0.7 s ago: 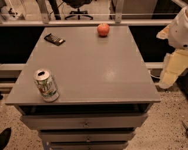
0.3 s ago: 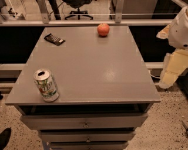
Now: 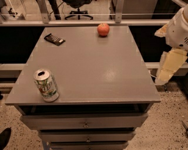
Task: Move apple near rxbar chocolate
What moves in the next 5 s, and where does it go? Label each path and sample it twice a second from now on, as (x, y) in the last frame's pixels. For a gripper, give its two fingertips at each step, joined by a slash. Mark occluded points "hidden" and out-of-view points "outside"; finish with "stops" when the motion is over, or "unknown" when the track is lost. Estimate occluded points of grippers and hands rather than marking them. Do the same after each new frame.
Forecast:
red apple: (103, 30) (103, 30) (103, 30) (103, 30) (103, 30) (103, 30) (103, 30) (103, 30) (100, 28) (97, 26) (91, 27)
robot gripper with yellow fingers: (158, 83)/(155, 34) (141, 66)/(146, 25) (125, 52)/(133, 19) (109, 41)/(120, 18) (102, 38)/(111, 21) (99, 37)/(105, 23) (97, 36)/(102, 25) (95, 34)/(99, 26) (94, 30)/(96, 25) (91, 29)/(93, 24) (85, 29)/(87, 24)

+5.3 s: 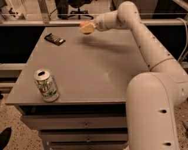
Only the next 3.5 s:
red apple: (86, 28) (74, 33) (68, 36) (66, 38) (64, 40) (62, 41) stops
robot gripper with yellow fingers: (80, 30)/(82, 25) (67, 37)/(69, 30) (62, 40)/(64, 33) (60, 42)/(62, 35) (58, 44)/(60, 37) (56, 47)/(60, 35) (60, 45)/(66, 30) (64, 42)/(72, 26)

